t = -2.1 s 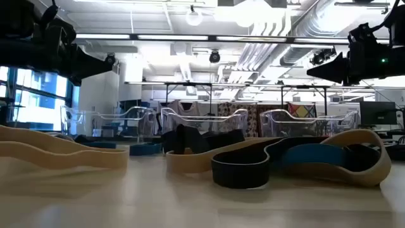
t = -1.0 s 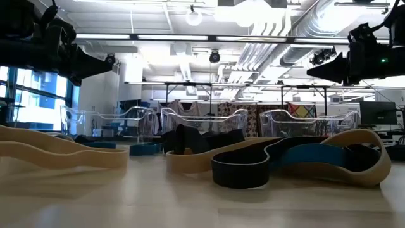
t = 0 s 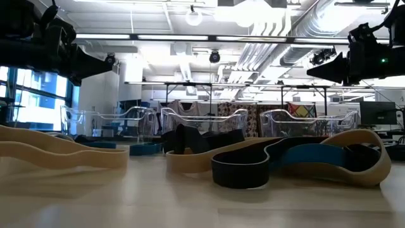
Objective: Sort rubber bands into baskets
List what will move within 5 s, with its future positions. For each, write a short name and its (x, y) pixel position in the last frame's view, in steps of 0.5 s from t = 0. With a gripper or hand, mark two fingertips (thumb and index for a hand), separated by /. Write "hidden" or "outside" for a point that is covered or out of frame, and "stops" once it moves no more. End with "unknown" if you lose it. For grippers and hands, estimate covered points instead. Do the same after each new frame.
robot's left gripper: (112, 68)/(112, 68) (112, 68)/(112, 68) (106, 39)/(106, 39) (113, 48)/(113, 48) (131, 66)/(131, 66) (147, 59)/(147, 59) (161, 73)/(161, 73) (146, 100)/(146, 100) (124, 84)/(119, 81) (123, 132)/(114, 130) (118, 160)/(109, 162)

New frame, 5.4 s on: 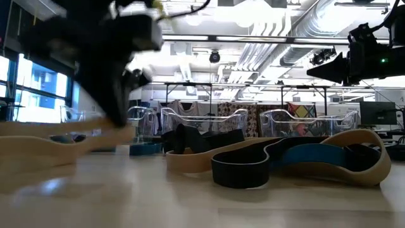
tan rubber band: (66, 138) (108, 121) (151, 104) (194, 87) (197, 100) (201, 113) (202, 122) (202, 130) (202, 132) (202, 134) (202, 136)
human hand: outside outside outside outside outside outside outside (56, 37)/(8, 9) (91, 41)/(55, 10) outside outside
robot's left gripper: (129, 118)/(129, 118) (191, 54)/(191, 54) (193, 55)/(193, 55) (197, 72)/(197, 72) (200, 81)/(200, 81) (206, 102)/(206, 102) (209, 110)/(209, 110) (207, 125)/(207, 125) (206, 128)/(206, 128) (210, 122)/(210, 123) (218, 103)/(218, 103)

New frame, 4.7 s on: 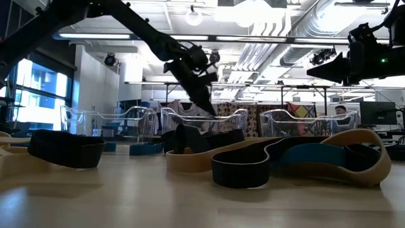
black rubber band: (190, 142) (190, 142) (190, 142) (190, 142) (190, 142) (190, 142) (190, 142) (190, 142) (190, 142) (190, 142) (193, 131)
robot's left gripper: (215, 113)/(215, 114) (215, 97)/(215, 97) (206, 74)/(206, 74) (206, 85)/(206, 85) (204, 91)/(204, 91) (190, 110)/(190, 110) (183, 122)/(182, 122) (179, 141)/(176, 142) (179, 141)/(177, 142) (180, 141)/(178, 142) (180, 146)/(178, 147)

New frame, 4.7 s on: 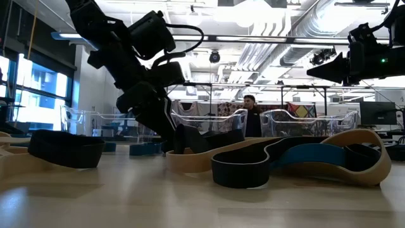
black rubber band: (190, 142) (196, 124) (201, 106) (159, 95) (129, 100) (118, 121) (109, 128) (107, 131) (110, 136) (112, 139) (112, 139)
robot's left gripper: (180, 141)/(178, 142) (183, 151)/(182, 151) (194, 87)/(194, 87) (166, 57)/(166, 57) (134, 84)/(134, 84) (119, 110)/(119, 110) (104, 109)/(104, 109) (120, 125)/(121, 126) (120, 121)/(124, 123) (133, 99)/(135, 99) (155, 72)/(155, 72)

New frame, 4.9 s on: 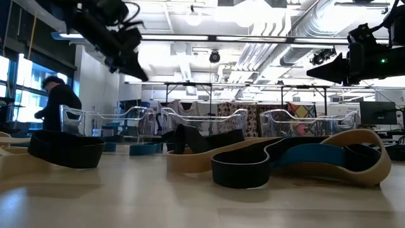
blue rubber band: (192, 144) (192, 144) (192, 144) (192, 144) (192, 144) (192, 144) (192, 144) (192, 144) (192, 144) (192, 143) (197, 135)
robot's left gripper: (150, 78)/(150, 78) (164, 60)/(164, 60) (161, 58)/(161, 58) (157, 68)/(157, 68) stops
robot's right gripper: (307, 74)/(307, 74) (307, 74)/(307, 74) (307, 75)/(307, 75) (307, 72)/(307, 72) (303, 59)/(303, 59) (286, 56)/(286, 57) (251, 72)/(253, 78) (217, 104)/(220, 108) (206, 135)/(211, 135) (217, 145)/(219, 144) (215, 126)/(215, 126)

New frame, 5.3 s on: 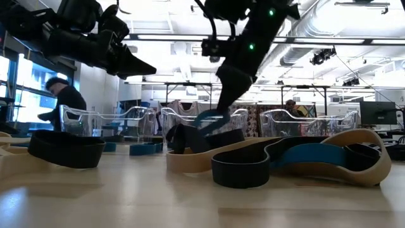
blue rubber band: (202, 128) (210, 107) (244, 80) (292, 74) (301, 108) (293, 116) (289, 120) (292, 124) (296, 128) (298, 132) (297, 136)
robot's right gripper: (220, 108)/(220, 108) (223, 79)/(223, 79) (260, 52)/(260, 52) (298, 49)/(298, 49) (297, 90)/(297, 90) (290, 95)/(290, 95) (283, 100)/(283, 100) (296, 109)/(296, 109) (303, 125)/(304, 125) (312, 123)/(314, 120) (276, 98)/(276, 98)

